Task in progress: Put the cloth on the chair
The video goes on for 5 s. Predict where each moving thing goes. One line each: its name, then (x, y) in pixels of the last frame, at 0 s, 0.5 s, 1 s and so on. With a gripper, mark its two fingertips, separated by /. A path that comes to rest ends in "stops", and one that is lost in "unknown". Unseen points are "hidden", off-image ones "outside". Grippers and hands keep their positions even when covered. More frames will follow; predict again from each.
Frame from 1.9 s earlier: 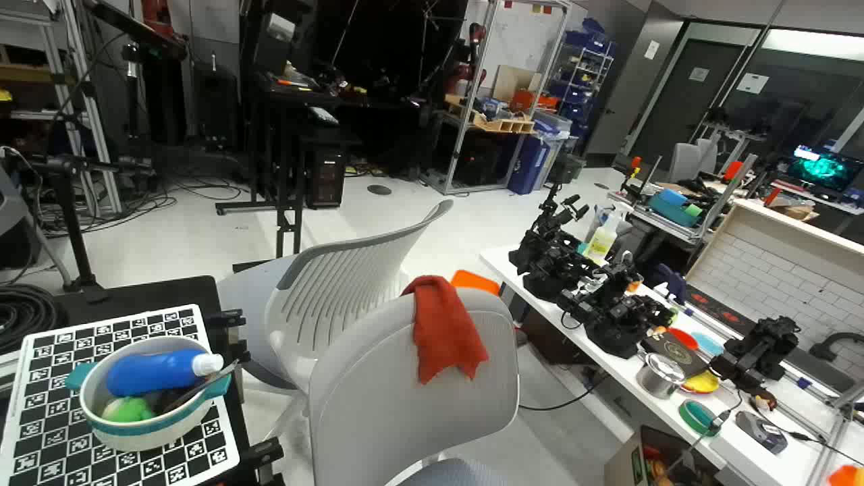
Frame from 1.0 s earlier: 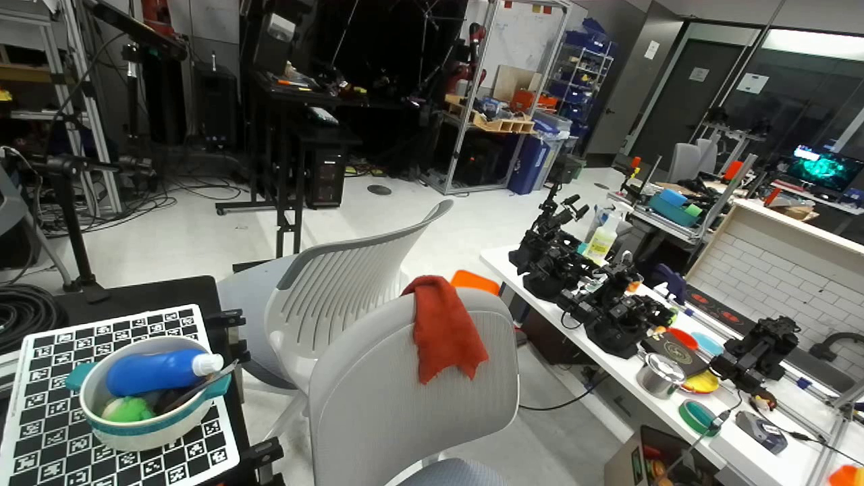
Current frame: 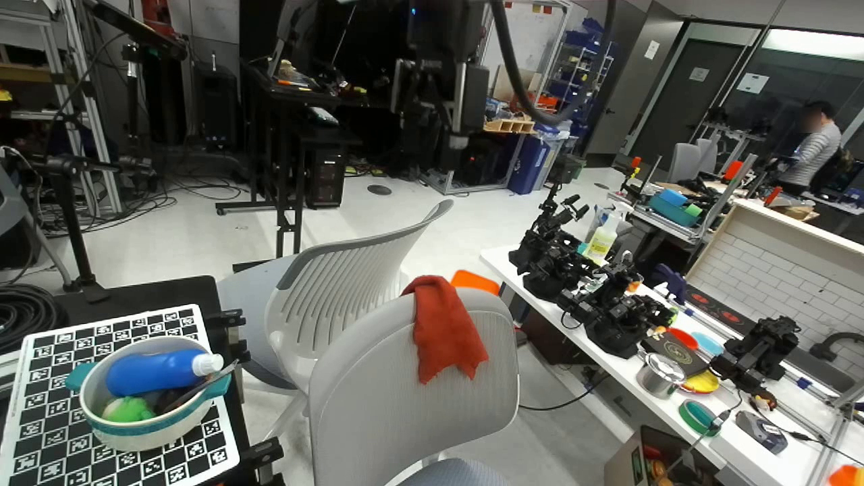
red cloth: (443, 328) (443, 328) (443, 328) (443, 328) (443, 324) (444, 320) (446, 284) (453, 191) (461, 127) (459, 111) (450, 144)
gripper: (449, 170)/(412, 154) (481, 238)/(450, 217) (462, 276)/(441, 253) (441, 308)/(429, 285) (434, 306)/(431, 296) (437, 300)/(435, 296) (441, 259)/(439, 256) (457, 151)/(454, 149) (470, 88)/(467, 87) (470, 76)/(467, 75) (459, 142)/(456, 141)

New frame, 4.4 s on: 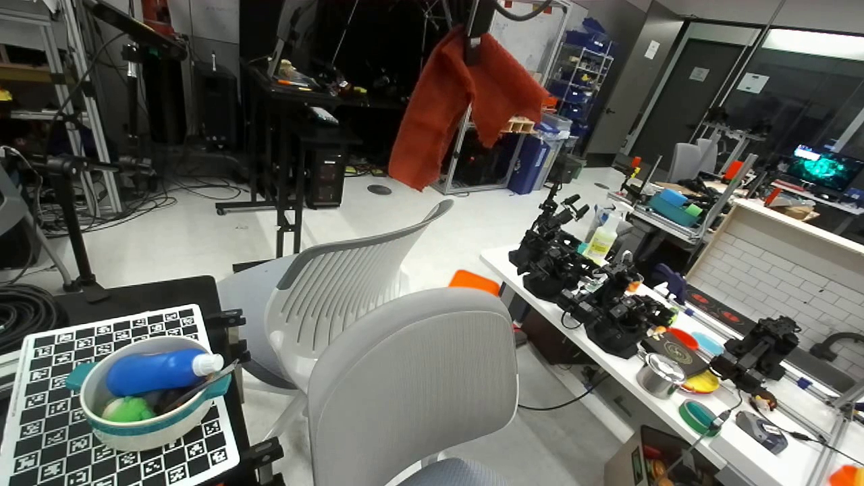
red cloth: (460, 104) (452, 137) (443, 171) (430, 212) (417, 249) (419, 251) (421, 252) (422, 252) (424, 252) (426, 251) (431, 243)
gripper: (472, 65)/(469, 64) (461, 134)/(457, 133) (455, 156)/(452, 154) (452, 172)/(444, 166) (456, 164)/(439, 154) (452, 158)/(434, 148) (432, 173)/(418, 163) (416, 210)/(406, 198) (422, 229)/(414, 217) (424, 226)/(420, 221) (427, 218)/(425, 216)

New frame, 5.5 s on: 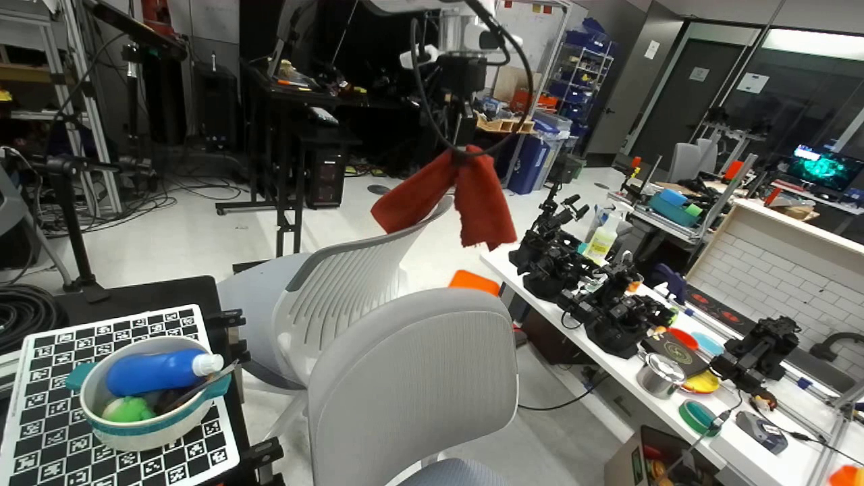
red cloth: (452, 197) (499, 208) (516, 218) (494, 225) (482, 232) (469, 246) (449, 290) (441, 301) (441, 289) (441, 277) (435, 346)
gripper: (460, 165)/(458, 163) (517, 147)/(514, 145) (527, 170)/(525, 168) (488, 186)/(487, 185) (473, 192)/(471, 191) (469, 204)/(468, 203) (436, 255)/(436, 253) (419, 282)/(421, 280) (440, 264)/(441, 261) (430, 242)/(431, 238) (427, 245)/(433, 233)

